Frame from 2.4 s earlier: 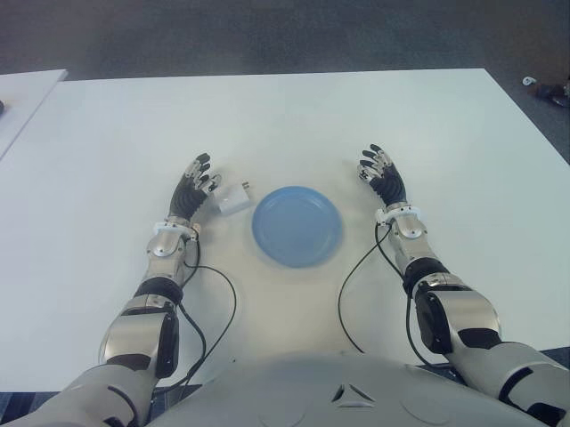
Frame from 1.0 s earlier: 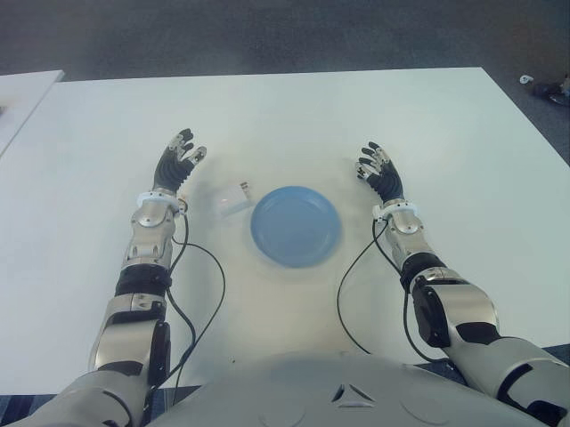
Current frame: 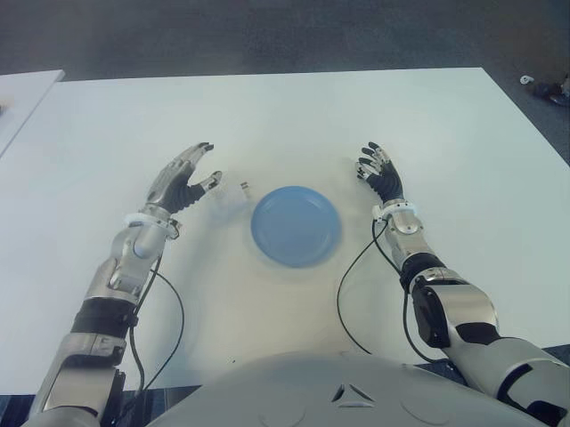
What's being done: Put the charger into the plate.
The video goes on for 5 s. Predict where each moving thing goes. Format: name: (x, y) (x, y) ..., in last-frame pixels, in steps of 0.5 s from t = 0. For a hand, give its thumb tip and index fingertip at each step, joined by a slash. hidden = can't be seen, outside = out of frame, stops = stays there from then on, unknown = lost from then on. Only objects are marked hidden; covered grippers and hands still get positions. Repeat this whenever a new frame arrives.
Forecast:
white charger: (232, 199) (232, 199) (233, 199) (241, 195) (239, 189) (237, 184) (235, 181) (234, 180) (234, 180) (234, 180) (235, 189)
left robot hand: (220, 173)/(213, 146) (234, 197)/(231, 170) (245, 210)/(246, 184) (253, 204)/(251, 179) (249, 197)/(247, 173) (246, 191)/(243, 167) (243, 188)/(241, 164) (241, 186)/(239, 163) (240, 185)/(237, 162) (242, 183)/(237, 164) (244, 181)/(236, 171)

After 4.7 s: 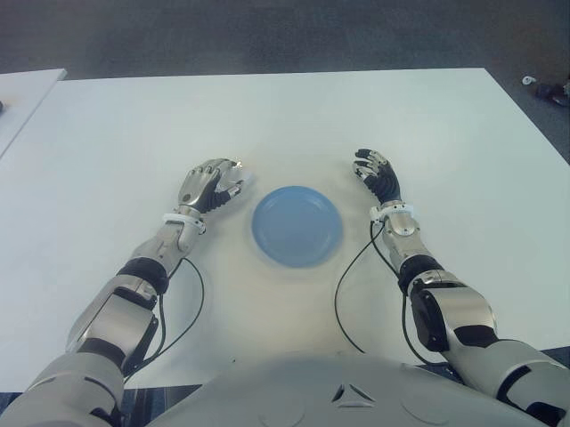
white charger: (234, 180) (237, 193) (243, 198) stops
left robot hand: (242, 181)/(237, 165) (245, 181)/(236, 175) (249, 184)/(234, 183) (244, 182)/(233, 185) (244, 183)/(234, 185) (244, 183)/(234, 184) (248, 189)/(232, 176) (256, 185)/(239, 149) (259, 189)/(244, 145) (258, 198)/(246, 156) (257, 207)/(247, 167)

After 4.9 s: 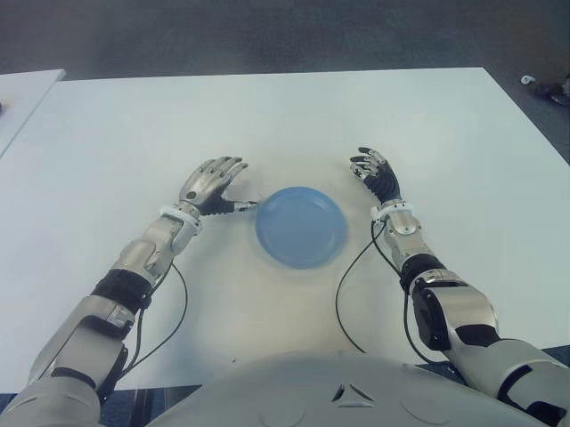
white charger: (244, 199) (245, 197) (245, 197) (244, 197) (244, 196) (244, 194) (242, 186) (240, 183) (240, 182) (242, 173) (254, 166)
left robot hand: (257, 205)/(248, 165) (254, 214)/(245, 176) (253, 218)/(243, 180) (252, 216)/(241, 178) (252, 214)/(240, 178) (251, 212)/(237, 179) (250, 202)/(232, 171) (249, 200)/(229, 168) (249, 199)/(230, 167) (252, 191)/(230, 159) (263, 185)/(241, 150)

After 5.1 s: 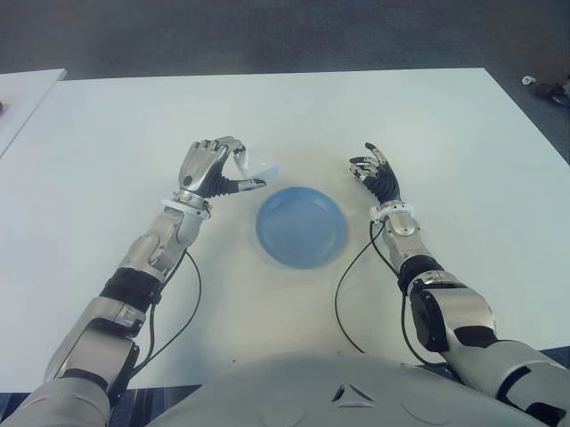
white charger: (256, 165) (271, 176) (280, 184) (287, 195) (289, 204) (291, 207) stops
left robot hand: (265, 183)/(244, 149) (278, 194)/(260, 159) (286, 201)/(271, 167) (290, 208)/(281, 167) (288, 212)/(285, 161) (287, 212)/(284, 161) (266, 187)/(257, 146) (232, 159)/(224, 136) (216, 158)/(213, 147) (225, 165)/(221, 157) (233, 172)/(228, 164)

